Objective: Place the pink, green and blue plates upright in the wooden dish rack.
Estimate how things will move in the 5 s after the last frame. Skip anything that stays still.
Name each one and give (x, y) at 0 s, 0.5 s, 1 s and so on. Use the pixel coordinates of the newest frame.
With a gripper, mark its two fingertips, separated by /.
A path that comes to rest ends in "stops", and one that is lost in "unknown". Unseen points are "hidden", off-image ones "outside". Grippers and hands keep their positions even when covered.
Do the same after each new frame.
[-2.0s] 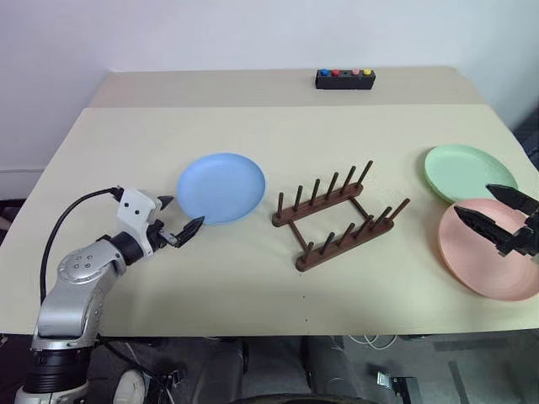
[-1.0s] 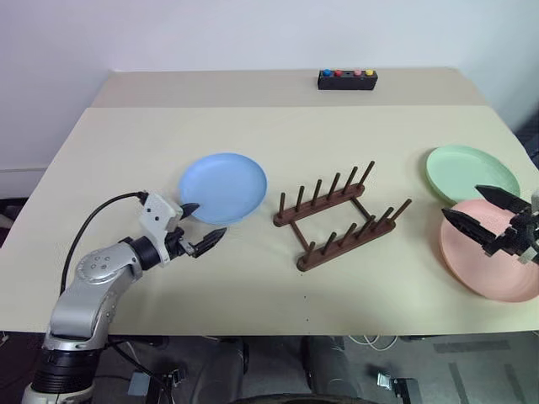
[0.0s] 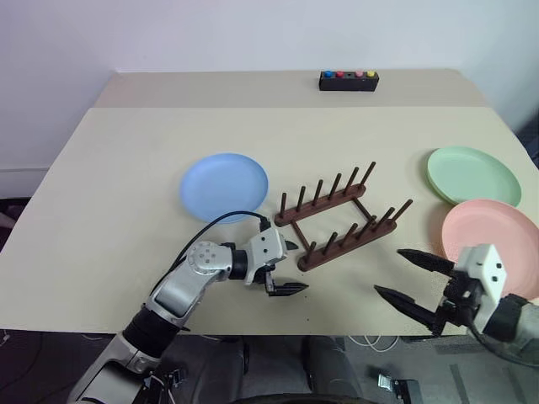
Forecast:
wooden dish rack: (336, 221) (343, 220) (361, 236) (366, 234) (366, 234) (366, 235) (365, 235) (366, 235) (366, 230) (362, 216) (360, 206)
left gripper: (299, 247)/(309, 286) (301, 250)/(306, 263) (312, 258)/(314, 273) (318, 257)/(319, 271) (312, 252)/(315, 275) (306, 247)/(309, 279) (299, 257)/(301, 282) (309, 277)/(310, 281) (314, 265)/(315, 269) (311, 249)/(313, 253) (311, 238)/(313, 241)
right gripper: (397, 251)/(374, 286) (392, 261)/(368, 294) (399, 263)/(371, 295) (405, 264)/(378, 295) (407, 265)/(381, 295) (408, 267)/(383, 294) (412, 278)/(399, 292) (414, 283)/(412, 287) (408, 265)/(406, 268) (399, 251)/(397, 253) (397, 239)/(395, 241)

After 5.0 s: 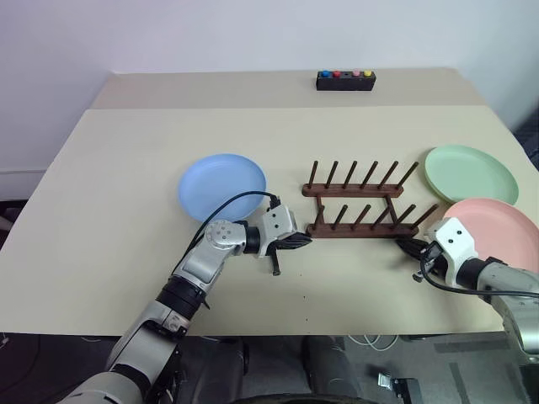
pink plate: (498, 250) (501, 249) (503, 250) (501, 249) (497, 245) (528, 201) (490, 146) (454, 96) (447, 112) (440, 125) (443, 127)
left gripper: (311, 237)/(312, 241) (308, 236)/(310, 240) (304, 241)/(305, 246) (300, 258)/(301, 263) (304, 258)/(306, 262) (304, 257)/(306, 262) (303, 254)/(304, 259) (301, 252)/(302, 256) (299, 252)/(301, 255) (296, 253)/(297, 257) (295, 250)/(296, 253)
right gripper: (397, 238)/(395, 241) (396, 239)/(394, 242) (414, 245)/(403, 252) (469, 248)/(432, 268) (461, 259)/(452, 264) (495, 229)/(489, 233) (485, 172)/(477, 176) (477, 119)/(466, 123) (476, 128)/(465, 131) (472, 135)/(462, 138) (474, 139)/(464, 143)

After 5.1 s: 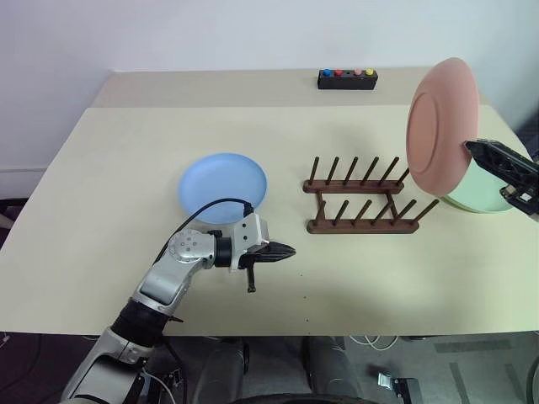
pink plate: (443, 127) (441, 132) (436, 146) (431, 162) (429, 173) (429, 173) (429, 173) (429, 173) (427, 172) (423, 169) (428, 172)
green plate: (472, 176) (472, 176) (472, 176) (472, 176) (472, 176) (472, 176) (475, 175) (496, 165) (537, 117) (512, 11) (413, 42)
left gripper: (295, 249)/(296, 252) (296, 234)/(297, 237) (296, 232)/(297, 236) (296, 232)/(297, 236) (296, 232)/(297, 237) (298, 233)/(299, 238) (298, 234)/(299, 239) (296, 235)/(297, 239) (291, 227)/(292, 231) (280, 212)/(281, 216) (278, 215)/(280, 219)
right gripper: (474, 140)/(464, 143) (476, 142)/(466, 146) (472, 150)/(462, 153) (468, 159)/(458, 163) (471, 167)/(457, 175) (488, 185)/(462, 203) (488, 194)/(462, 216) (481, 195)/(474, 199) (516, 160)/(508, 165) (501, 66)/(487, 74) (421, 104)/(406, 109)

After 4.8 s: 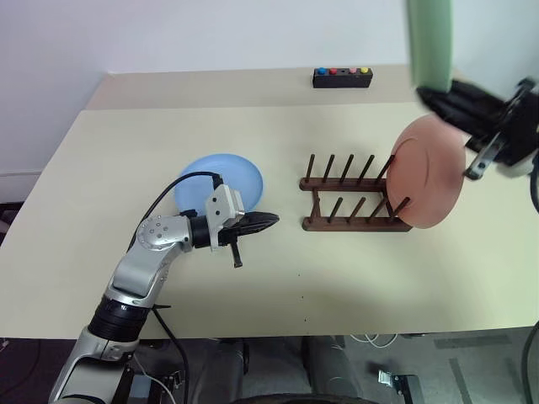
pink plate: (427, 171) (430, 173) (430, 172) (436, 172) (438, 172) (433, 173) stops
green plate: (430, 4) (388, 99) (395, 116) (394, 126) (389, 142) (384, 160) stops
blue plate: (222, 189) (222, 189) (222, 189) (222, 189) (222, 189) (222, 189) (222, 189) (222, 189) (222, 189) (222, 189) (232, 138)
left gripper: (278, 215)/(280, 220) (278, 214)/(280, 217) (279, 215)/(280, 219) (279, 215)/(280, 220) (279, 215)/(280, 220) (279, 215)/(280, 220) (279, 216)/(281, 220) (227, 186)/(243, 189) (172, 165)/(201, 165) (178, 183)/(195, 181) (186, 129)/(193, 127)
right gripper: (434, 82)/(416, 89) (403, 136)/(390, 140) (407, 141)/(395, 145) (405, 149)/(393, 152) (400, 162)/(388, 165) (402, 159)/(382, 176) (409, 146)/(384, 175) (387, 146)/(366, 194) (351, 154)/(337, 217) (337, 171)/(328, 231) (340, 157)/(330, 216)

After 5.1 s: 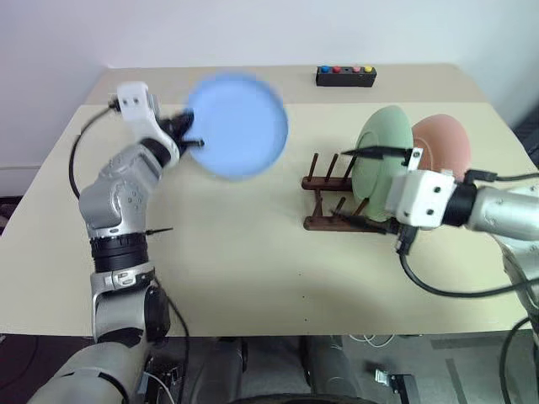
blue plate: (235, 125) (271, 101) (308, 76) (315, 75) (315, 69) (306, 45) (315, 77) (331, 113) (332, 128) (334, 142) (339, 159)
left gripper: (187, 114)/(193, 114) (216, 87)/(222, 85) (246, 59)/(252, 56) (248, 57)/(267, 54) (135, 73)/(175, 60) (204, 154)/(235, 172) (249, 193)/(271, 222) (257, 194)/(278, 226) stops
right gripper: (340, 152)/(331, 211) (325, 145)/(319, 186) (310, 137)/(307, 160) (305, 144)/(307, 151) (305, 138)/(308, 146) (304, 107)/(297, 115) (327, 111)/(314, 118) (340, 129)/(328, 133) (341, 143)/(328, 147) (341, 157)/(328, 161) (375, 154)/(349, 167)

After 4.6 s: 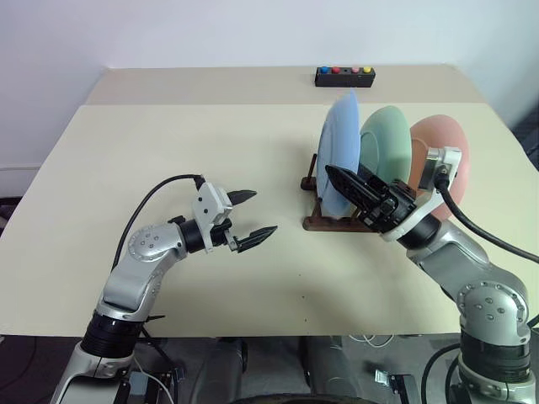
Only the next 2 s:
blue plate: (339, 154) (339, 160) (340, 166) (339, 171) (336, 170)
left gripper: (257, 193)/(278, 226) (259, 192)/(279, 226) (260, 192)/(281, 226) (252, 191)/(273, 224) (206, 189)/(229, 215)
right gripper: (349, 160)/(325, 166) (381, 152)/(355, 167) (413, 144)/(385, 168) (458, 152)/(431, 182) (537, 215)/(527, 241)

